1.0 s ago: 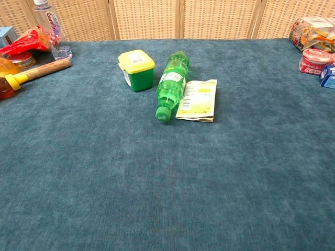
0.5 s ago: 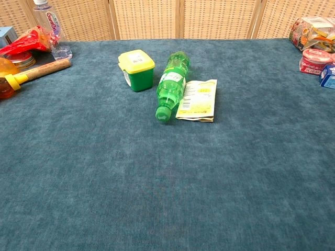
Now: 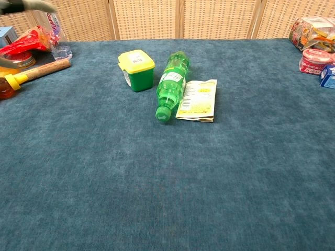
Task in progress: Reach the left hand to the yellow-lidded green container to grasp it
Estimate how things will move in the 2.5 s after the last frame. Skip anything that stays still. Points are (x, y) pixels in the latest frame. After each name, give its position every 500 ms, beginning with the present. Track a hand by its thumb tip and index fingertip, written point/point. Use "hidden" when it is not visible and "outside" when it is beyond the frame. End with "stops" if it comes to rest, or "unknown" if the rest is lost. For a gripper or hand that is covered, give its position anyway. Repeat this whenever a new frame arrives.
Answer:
green container with yellow lid: (137, 70) (137, 70) (137, 70) (137, 69) (135, 59) (129, 22)
robot hand: (16, 67)/(56, 10) (71, 68)/(114, 29) (101, 76)/(142, 41) (117, 83)/(154, 52) (123, 69)/(149, 45) (117, 35)/(143, 8)

